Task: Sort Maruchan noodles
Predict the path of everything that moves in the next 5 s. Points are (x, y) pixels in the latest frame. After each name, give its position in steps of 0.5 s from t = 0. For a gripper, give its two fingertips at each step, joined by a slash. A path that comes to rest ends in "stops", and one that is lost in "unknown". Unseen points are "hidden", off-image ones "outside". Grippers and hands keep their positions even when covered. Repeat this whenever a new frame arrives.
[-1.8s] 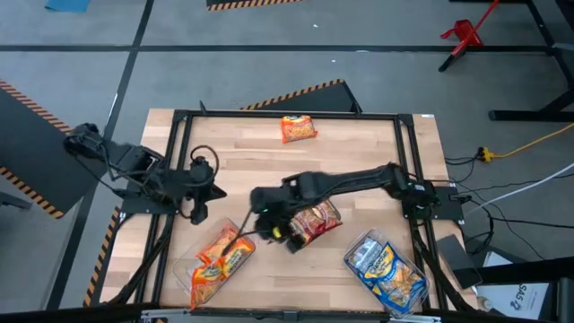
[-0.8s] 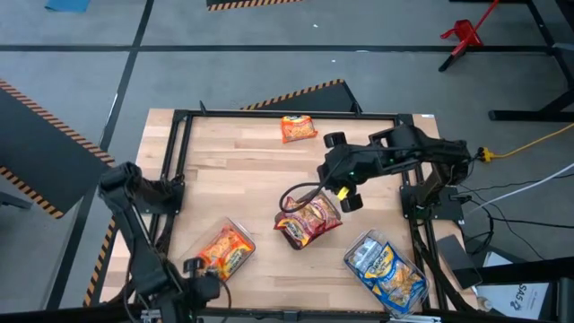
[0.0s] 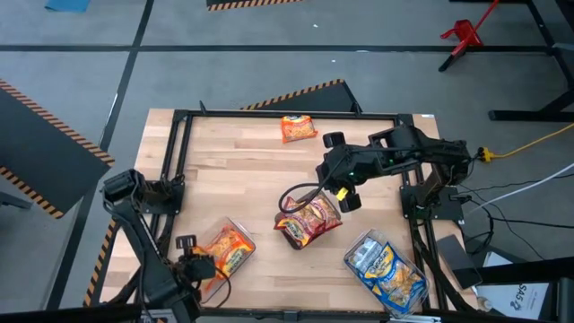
orange noodle packet: (298, 128) (298, 128) (298, 128) (298, 128) (297, 128) (296, 128) (287, 135) (255, 173) (223, 217) (215, 256) (213, 270)
robot's left gripper: (199, 260)/(199, 260) (203, 263)/(203, 263) (219, 239)/(220, 240) (223, 210)/(226, 216) (224, 199)/(227, 205) (224, 199)/(226, 204) (219, 191)/(222, 196) (204, 163)/(206, 168) (192, 143)/(195, 148) (191, 141)/(194, 146) (190, 136)/(193, 140)
robot's right gripper: (320, 182)/(318, 171) (317, 154)/(316, 143) (302, 134)/(304, 123) (305, 121)/(317, 110) (304, 131)/(317, 122) (306, 134)/(309, 133) (294, 133)/(294, 133) (261, 164)/(261, 164) (229, 216)/(229, 215) (216, 263)/(216, 263) (209, 276)/(209, 276)

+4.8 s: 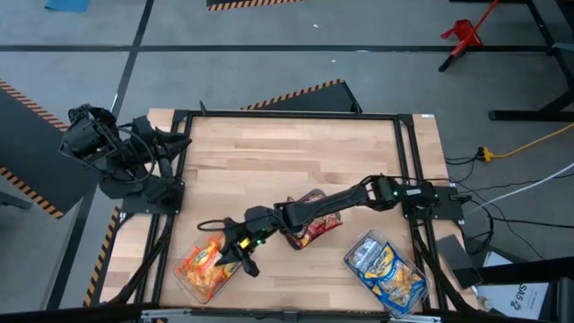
orange noodle packet: (213, 264) (213, 279) (207, 267) (210, 259) (213, 250) stops
orange noodle packet: (200, 272) (200, 272) (200, 274) (202, 266) (205, 258) stops
orange noodle packet: (228, 250) (228, 250) (228, 250) (231, 244) (235, 237) stops
clear plastic container: (213, 260) (213, 260) (213, 260) (216, 253) (219, 246) stops
robot's left gripper: (190, 136)/(193, 141) (190, 136)/(193, 141) (190, 136)/(193, 141) (190, 136)/(193, 141) (191, 142)/(194, 146) (194, 148)/(196, 152) (199, 154)/(201, 159) (200, 154)/(203, 160) (198, 148)/(201, 153) (195, 146)/(197, 150) (206, 170)/(207, 174)
robot's right gripper: (215, 267)/(215, 267) (208, 278)/(207, 277) (205, 273)/(205, 272) (209, 272)/(206, 267) (223, 256)/(220, 245) (226, 236)/(222, 224) (217, 257)/(214, 245) (220, 248)/(214, 235) (311, 175)/(307, 157) (414, 149)/(410, 131) (384, 168)/(382, 155)

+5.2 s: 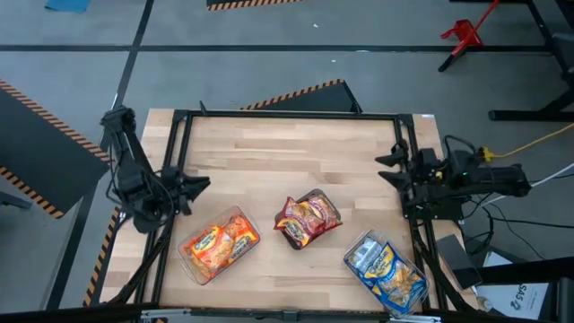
robot's left gripper: (209, 179)/(210, 183) (213, 196)/(213, 199) (189, 197)/(185, 202) (199, 199)/(195, 204) (218, 205)/(216, 209) stops
robot's right gripper: (377, 173)/(374, 161) (376, 171)/(372, 161) (407, 159)/(403, 146) (380, 175)/(376, 164) (365, 186)/(362, 176) (365, 189)/(362, 178) (362, 191)/(359, 180) (358, 194)/(356, 184) stops

